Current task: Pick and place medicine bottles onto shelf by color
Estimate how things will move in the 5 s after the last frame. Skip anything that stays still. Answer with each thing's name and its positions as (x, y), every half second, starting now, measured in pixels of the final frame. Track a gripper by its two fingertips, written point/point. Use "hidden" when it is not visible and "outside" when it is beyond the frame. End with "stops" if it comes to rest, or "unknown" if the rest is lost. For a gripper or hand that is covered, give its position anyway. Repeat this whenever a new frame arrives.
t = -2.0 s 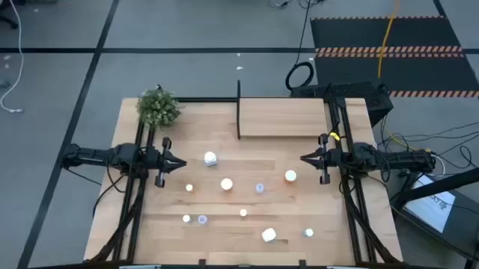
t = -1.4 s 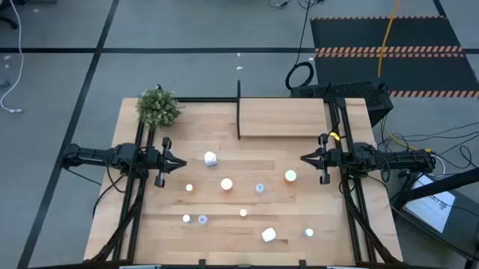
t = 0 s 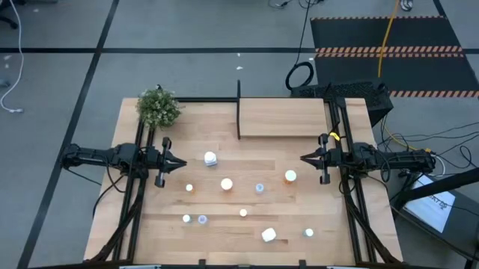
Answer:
robot's left gripper: (187, 163)/(187, 165) (187, 163)/(187, 165) (187, 163)/(187, 165) (187, 163)/(187, 165) (187, 163)/(187, 165) (187, 163)/(187, 165) (187, 163)/(187, 165) (187, 163)/(187, 165) (187, 163)/(187, 165) (187, 157)/(187, 159) (194, 148)/(194, 150)
robot's right gripper: (301, 159)/(301, 158) (301, 159)/(301, 158) (301, 159)/(301, 158) (301, 159)/(301, 158) (301, 159)/(301, 158) (301, 159)/(301, 158) (306, 154)/(306, 153) (306, 147)/(306, 146) (300, 142)/(300, 141) (299, 143)/(299, 142) (291, 148)/(291, 147)

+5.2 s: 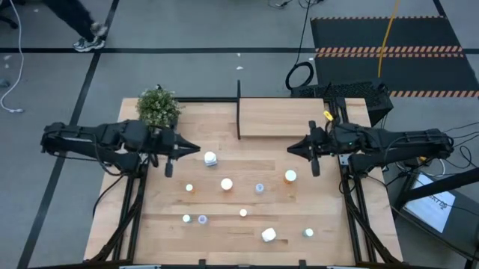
robot's left gripper: (202, 148)/(201, 150) (214, 155)/(214, 157) (216, 150)/(216, 152) stops
robot's right gripper: (287, 151)/(287, 150) (285, 154)/(286, 153) (287, 166)/(287, 164) (285, 174)/(286, 166) (286, 177)/(288, 165) (284, 177)/(287, 165) (288, 183)/(290, 169) (289, 183)/(292, 167) (287, 183)/(290, 169) stops

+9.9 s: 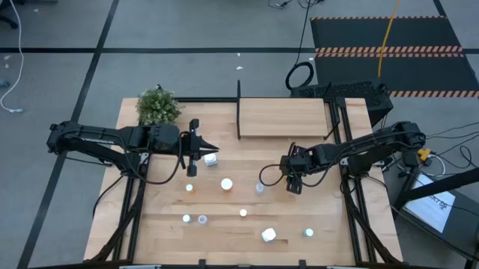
large orange pill bottle: hidden (287, 172) (290, 148) (293, 124) (299, 104) (302, 93) hidden hidden hidden hidden hidden
robot's right gripper: (287, 178)/(289, 168) (287, 173)/(289, 163) (282, 151)/(285, 141) (288, 121)/(292, 112) (299, 105)/(304, 96) (302, 91)/(307, 83) (304, 96)/(309, 89) (304, 100)/(309, 93) stops

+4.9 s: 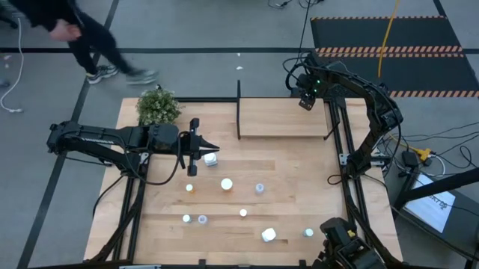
robot's left gripper: (219, 148)/(219, 149) (219, 148)/(219, 150) (219, 148)/(219, 149) (219, 148)/(219, 149) (219, 148)/(219, 149) (217, 163)/(217, 167) (219, 184)/(218, 196) (222, 179)/(223, 193) (226, 177)/(229, 192) (221, 180)/(223, 192) (223, 175)/(226, 188)
robot's right gripper: (305, 103)/(309, 95) (305, 103)/(310, 94) (304, 97)/(310, 87) (291, 113)/(296, 101) (282, 147)/(285, 135) (276, 162)/(277, 151) (280, 165)/(281, 155) stops

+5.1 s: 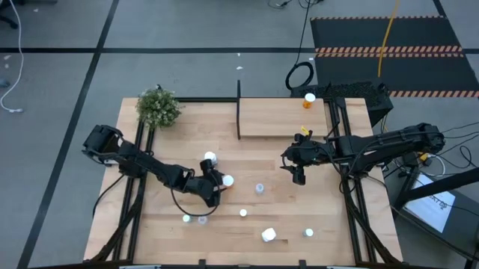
large orange pill bottle: (228, 183) (228, 180) (229, 181) (230, 182) (230, 181) (230, 181) (230, 181) (230, 181) (230, 182) (229, 175) (228, 165)
robot's left gripper: (224, 175)/(227, 187) (226, 173)/(229, 185) (228, 177)/(230, 189) (229, 176)/(231, 188) (228, 175)/(230, 188) (229, 177)/(230, 189) (230, 175)/(230, 188) (232, 176)/(233, 188) (232, 179)/(233, 187) (232, 173)/(232, 181) (228, 160)/(229, 169)
robot's right gripper: (281, 167)/(281, 156) (281, 167)/(281, 156) (281, 167)/(281, 156) (281, 167)/(281, 156) (281, 167)/(281, 156) (280, 167)/(280, 156) (279, 166)/(280, 156) (279, 166)/(280, 156) (278, 166)/(279, 156) (264, 164)/(266, 153) (245, 169)/(246, 158)

